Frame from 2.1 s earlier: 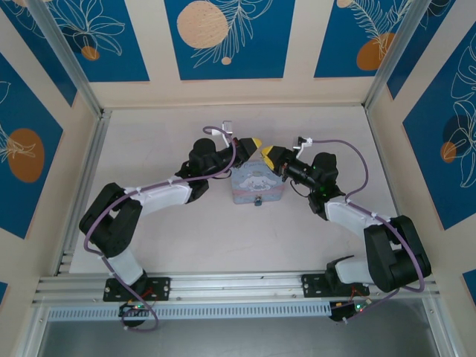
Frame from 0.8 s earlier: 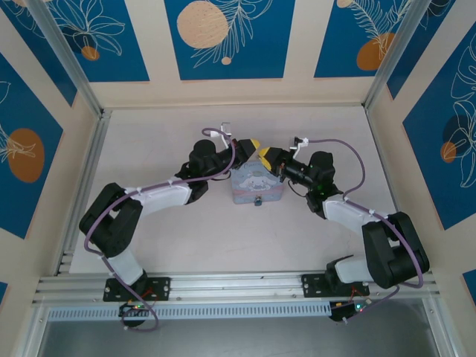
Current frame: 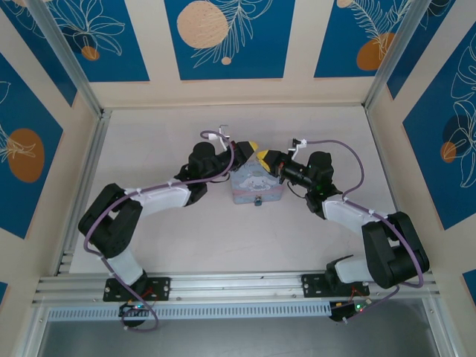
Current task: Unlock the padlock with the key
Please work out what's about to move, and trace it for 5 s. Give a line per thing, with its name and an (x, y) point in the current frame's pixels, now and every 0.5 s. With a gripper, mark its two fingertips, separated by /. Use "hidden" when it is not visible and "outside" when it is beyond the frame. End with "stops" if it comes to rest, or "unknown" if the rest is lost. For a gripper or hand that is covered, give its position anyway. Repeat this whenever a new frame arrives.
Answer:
light blue tin box: (257, 181) (257, 181) (257, 181) (257, 181) (257, 181) (259, 178) (260, 175) (262, 173) stops
small blue padlock: (258, 201) (258, 201) (258, 201) (258, 201) (258, 201) (260, 198) (261, 195) (261, 192) (261, 190) (261, 190) hidden
small metal key: (256, 157) (263, 159) (273, 161) (282, 168) (282, 174) (279, 177) (278, 175) (277, 172) stops
robot's left gripper: (256, 146)/(256, 146) (254, 148)/(255, 146) (228, 153)/(247, 147) (220, 196)/(243, 197) (240, 205)/(261, 209) (250, 203)/(270, 207) (255, 196)/(275, 201) (261, 193)/(280, 197) (260, 192)/(279, 192) (265, 191)/(282, 191) (265, 190)/(278, 187)
robot's right gripper: (259, 154)/(259, 154) (259, 154)/(259, 155) (276, 160)/(276, 161) (286, 167)/(286, 168) (285, 173)/(285, 173) (282, 175)/(282, 176) (280, 170)/(280, 170) stops

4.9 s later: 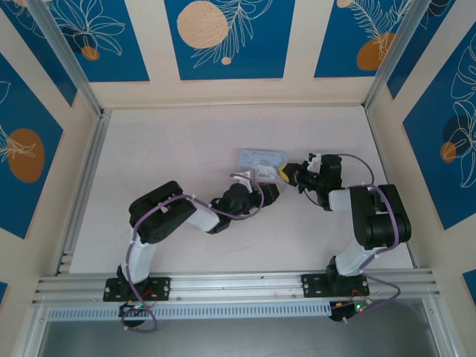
light blue tin box: (263, 170) (263, 170) (262, 170) (261, 170) (258, 171) (256, 172) (253, 173) (251, 174) stops
small metal key: (277, 170) (276, 170) (276, 170) (275, 173) (272, 186) (270, 199) (267, 201) (265, 195) (262, 192) (260, 189) (258, 187)
robot's left gripper: (265, 190)/(278, 188) (263, 192)/(272, 189) (262, 193)/(268, 191) (265, 193)/(266, 192) (258, 190)/(259, 189) (250, 186)/(251, 186) (251, 182)/(252, 181) stops
robot's right gripper: (279, 169)/(279, 169) (279, 169)/(279, 169) (278, 169)/(278, 169) (279, 167)/(279, 167) (283, 172)/(284, 172) (272, 204)/(272, 204) (269, 198)/(269, 198) (268, 194)/(268, 194) (266, 189)/(266, 190) (263, 187)/(263, 188) (262, 186)/(262, 187)

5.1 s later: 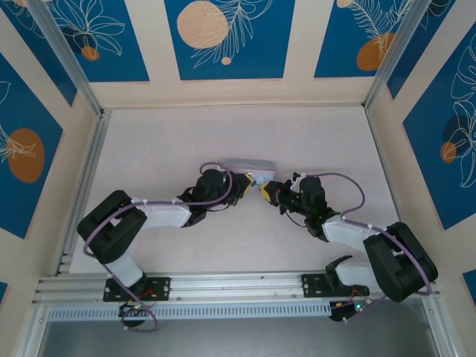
light blue tin box: (248, 174) (247, 173) (246, 172) (246, 171) (245, 171) (244, 170) (243, 170) (241, 169) (239, 167) (233, 165) (235, 169)
small blue padlock: (251, 181) (251, 180) (250, 178) (249, 178) (248, 177) (247, 177) (246, 176) (245, 177) (242, 176) (238, 175) (240, 181)
small metal key: (257, 187) (256, 186) (254, 184) (254, 184) (253, 184) (251, 183) (250, 183) (249, 182) (246, 181) (243, 180) (244, 187)
robot's left gripper: (251, 181)/(251, 180) (250, 181)/(251, 180) (250, 180)/(250, 179) (249, 179)/(249, 178) (249, 179)/(249, 178) (250, 179)/(250, 178) (247, 179)/(247, 178) (245, 180)/(245, 179) (243, 181)/(244, 180) (239, 180)/(239, 179) (241, 185)/(242, 185)
robot's right gripper: (262, 186)/(262, 187) (260, 185)/(260, 185) (259, 184)/(259, 185) (258, 183)/(258, 184) (257, 183)/(257, 184) (257, 183)/(257, 184) (255, 182)/(255, 182) (253, 181)/(253, 181) (249, 181)/(249, 182) (244, 179)/(244, 179) (252, 177)/(252, 192)

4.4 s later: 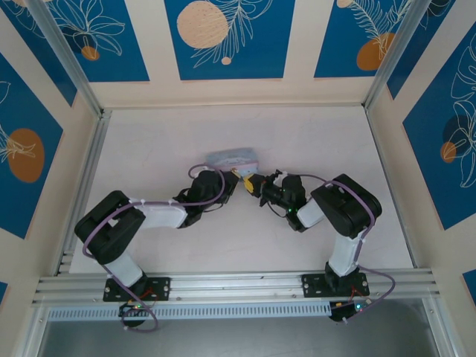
light blue tin box: (233, 164) (235, 168) (237, 173) (243, 174) (247, 173) (248, 173) (248, 173) (247, 173) (248, 178) (246, 179) (244, 179)
small blue padlock: (238, 174) (240, 180) (242, 186) (244, 187) (248, 185) (248, 185) (247, 184) (247, 185) (245, 196) (244, 200) (243, 202)
small metal key: (242, 178) (244, 186) (245, 193) (249, 194) (251, 192) hidden hidden (250, 192) (247, 203) (246, 207) (245, 210)
robot's left gripper: (239, 179)/(240, 178) (242, 185)/(242, 184) (241, 188)/(241, 187) (244, 188)/(244, 188) (247, 188)/(247, 188) (247, 188)/(247, 188) (248, 188)/(248, 188) (247, 188)/(248, 187) (243, 197)/(244, 197) (233, 203)/(244, 196) (212, 199)/(230, 188)
robot's right gripper: (244, 178)/(244, 178) (250, 175)/(250, 188) (258, 180)/(265, 191) (255, 193)/(264, 192) (253, 195)/(262, 191) (252, 195)/(259, 192) (253, 195)/(257, 193) (249, 193)/(258, 191) (252, 198)/(269, 199) (243, 201)/(259, 207) (241, 198)/(256, 206)

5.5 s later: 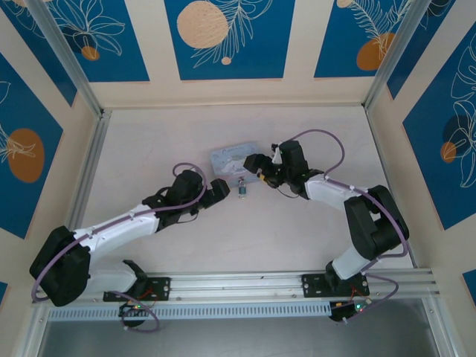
small blue padlock: (242, 189) (242, 189) (241, 187) (241, 185) (241, 185) (241, 185) (241, 184) (242, 184) (242, 184) (242, 183) (243, 178)
small metal key: (242, 197) (242, 197) hidden hidden hidden (242, 193) hidden hidden hidden (239, 193) (239, 187)
robot's left gripper: (205, 200)/(225, 188) (201, 195)/(220, 183) (202, 196)/(222, 183) (204, 195)/(223, 183) (204, 195)/(223, 183) (203, 194)/(222, 181) (203, 192)/(222, 179) (203, 189)/(221, 176) (198, 177)/(220, 167) (196, 180)/(219, 172) (198, 180)/(220, 171)
robot's right gripper: (244, 165)/(257, 174) (246, 188)/(256, 192) (240, 193)/(250, 195) (239, 190)/(246, 191) (243, 190)/(244, 190) (248, 187)/(259, 189) (243, 186)/(252, 188) (239, 189)/(246, 190) (242, 189)/(243, 189) (242, 189)/(243, 190) (240, 185)/(241, 186)

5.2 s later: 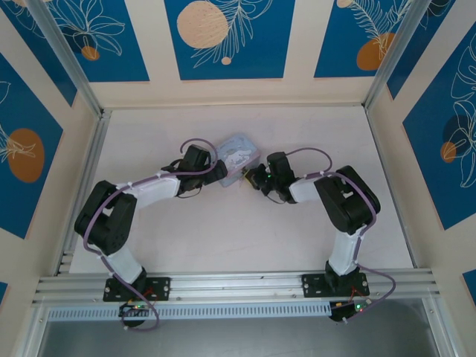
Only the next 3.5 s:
small blue padlock: (245, 173) (262, 174) (270, 185) (277, 195) (280, 199) stops
small metal key: (241, 182) (257, 181) (264, 190) (270, 200) (273, 204) stops
robot's left gripper: (199, 180)/(221, 171) (199, 180)/(221, 171) (197, 179)/(219, 171) (183, 176)/(207, 167) (148, 171)/(177, 165) (124, 168)/(153, 164) (125, 179)/(152, 174) (141, 174)/(166, 174)
robot's right gripper: (246, 176)/(247, 176) (261, 177)/(261, 177) (271, 196)/(271, 196) (284, 189)/(294, 204) (300, 167)/(319, 184) (323, 161)/(348, 174) (320, 172)/(345, 181) (306, 167)/(331, 170)

